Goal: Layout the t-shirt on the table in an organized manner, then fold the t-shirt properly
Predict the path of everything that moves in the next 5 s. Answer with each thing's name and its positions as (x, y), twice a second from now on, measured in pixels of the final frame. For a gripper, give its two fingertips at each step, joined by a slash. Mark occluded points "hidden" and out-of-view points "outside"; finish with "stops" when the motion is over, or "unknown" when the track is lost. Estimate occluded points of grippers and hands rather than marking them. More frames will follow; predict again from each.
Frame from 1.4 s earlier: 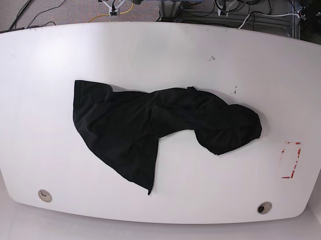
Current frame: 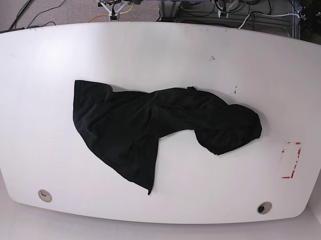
robot's left gripper: (220, 1)/(216, 0) (220, 1)/(215, 0) outside outside outside outside outside outside outside (248, 8)/(241, 6) (250, 28)/(243, 26)
robot's right gripper: (131, 3)/(114, 2) (131, 4)/(113, 3) (141, 0)/outside (138, 1)/(121, 0) outside outside outside outside outside outside (121, 16)/(96, 18)

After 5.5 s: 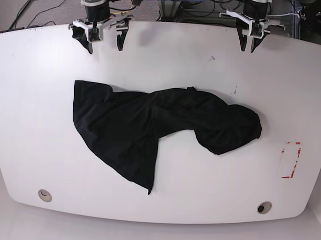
robot's left gripper: (252, 55)/(245, 54) (257, 74)/(243, 72) (257, 83)/(241, 81) (250, 90)/(234, 87) (252, 100)/(236, 97) (251, 99)/(235, 96) (251, 99)/(235, 96) (251, 99)/(235, 96) (251, 101)/(235, 98) (250, 108)/(235, 107) (229, 121)/(210, 113)
robot's right gripper: (117, 53)/(92, 54) (108, 82)/(84, 86) (95, 104)/(71, 103) (76, 108)/(59, 100) (74, 97)/(63, 86) (78, 93)/(69, 81) (88, 97)/(78, 87) (89, 94)/(82, 87) (88, 88)/(88, 88) stops

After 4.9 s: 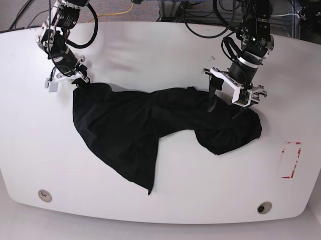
robot's left gripper: (231, 119)/(211, 112) (215, 131)/(200, 118) (237, 127)/(225, 111) (245, 115)/(236, 100) (239, 114)/(230, 99) (234, 121)/(225, 106) (234, 123)/(226, 109) (237, 128)/(228, 113) (236, 126)/(233, 122) (238, 132)/(238, 131) (239, 147)/(239, 147)
robot's right gripper: (86, 90)/(86, 90) (86, 89)/(86, 89) (87, 89)/(86, 89) (87, 89)/(87, 89) (91, 90)/(91, 90) (91, 90)/(91, 90) (91, 90)/(91, 90) (91, 90)/(91, 90) (91, 90)/(91, 90) (91, 90)/(90, 90) (85, 99)/(85, 99)

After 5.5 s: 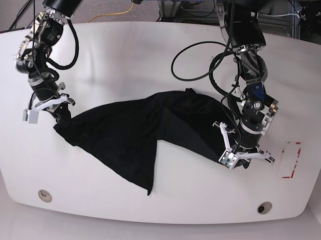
black t-shirt: (152, 133) (143, 152) (151, 173) (162, 191) (177, 210) (179, 214) (181, 201) (185, 174) (187, 138) (178, 116) (180, 110)
robot's left gripper: (233, 172)/(232, 171) (252, 213)/(251, 212) outside outside outside outside outside outside outside (319, 125)/(318, 124) (316, 92)/(316, 92)
robot's right gripper: (65, 128)/(65, 128) (45, 155)/(45, 154) (27, 196)/(26, 196) (14, 239)/(14, 239) outside outside outside (15, 202)/(15, 202) (32, 155)/(32, 155) (51, 112)/(51, 112) (67, 82)/(67, 82)

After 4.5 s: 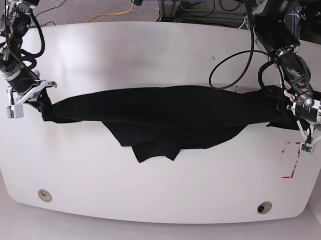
black t-shirt: (178, 116) (180, 110) (182, 104) (186, 86) (188, 85) (190, 79) (190, 76) stops
robot's left gripper: (319, 125)/(318, 124) (316, 92)/(316, 92) (313, 72)/(313, 71) outside outside outside outside outside outside outside outside/(320, 75)
robot's right gripper: (51, 112)/(51, 112) (67, 82)/(67, 82) (71, 69)/(71, 69) (58, 62)/(57, 62) (59, 59)/(59, 59) (67, 56)/(54, 53) (68, 59)/(52, 55) (87, 103)/(70, 102) (129, 125)/(113, 126) (142, 134)/(128, 135) (151, 135)/(137, 136)

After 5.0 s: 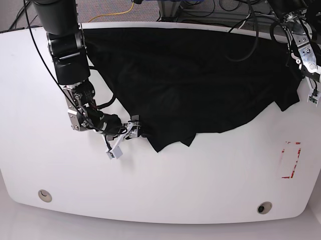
black t-shirt: (190, 76) (190, 75) (190, 75) (189, 76) (178, 90) (159, 110) (144, 112) (144, 104) (147, 98) stops
robot's left gripper: outside/(320, 75) outside/(320, 75) outside/(320, 75) outside/(320, 75) outside/(319, 76) outside/(316, 77) outside/(315, 77) (316, 86)/(301, 79) (307, 96)/(293, 89) (303, 112)/(287, 107) (298, 114)/(282, 109)
robot's right gripper: (151, 135)/(137, 136) (174, 126)/(160, 129) (172, 127)/(161, 129) (166, 129)/(165, 129) (146, 159)/(145, 159) (119, 163)/(118, 163) (82, 124)/(81, 124) (92, 101)/(91, 101) (108, 82)/(105, 83) (109, 89)/(83, 100) (108, 134)/(82, 143)

